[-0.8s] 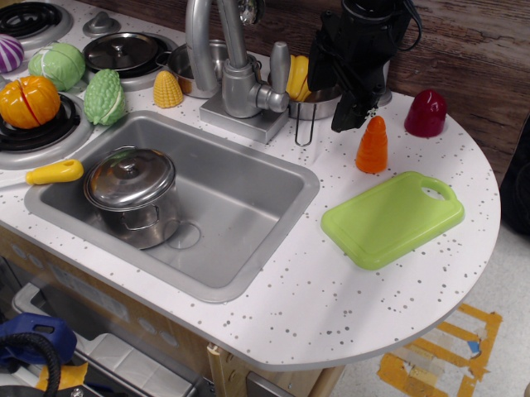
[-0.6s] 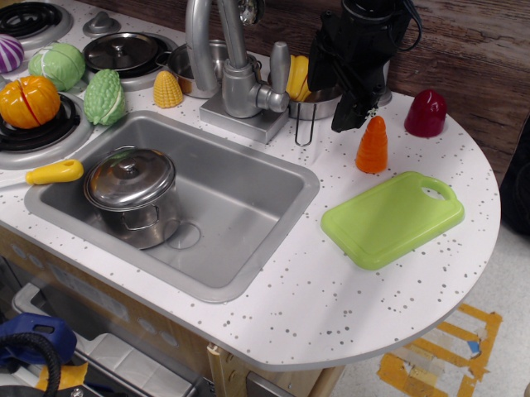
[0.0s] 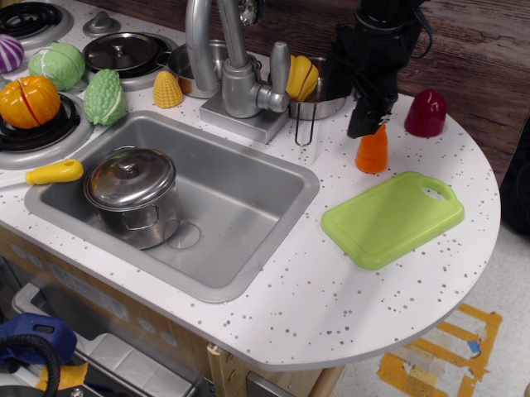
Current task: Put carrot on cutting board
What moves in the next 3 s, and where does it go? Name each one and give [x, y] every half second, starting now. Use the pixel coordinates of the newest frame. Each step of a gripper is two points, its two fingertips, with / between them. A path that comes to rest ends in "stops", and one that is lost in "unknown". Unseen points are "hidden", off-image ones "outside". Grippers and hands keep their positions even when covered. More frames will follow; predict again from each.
orange toy carrot: [373, 146] [373, 146] [373, 146] [373, 146] [368, 143] [366, 166] [377, 190]
black robot gripper: [330, 94]/[354, 135] [351, 108]/[379, 145] [361, 126]/[388, 160] [362, 134]/[382, 159] [356, 133]/[377, 156] [352, 157]/[376, 181] [360, 181]/[388, 206]

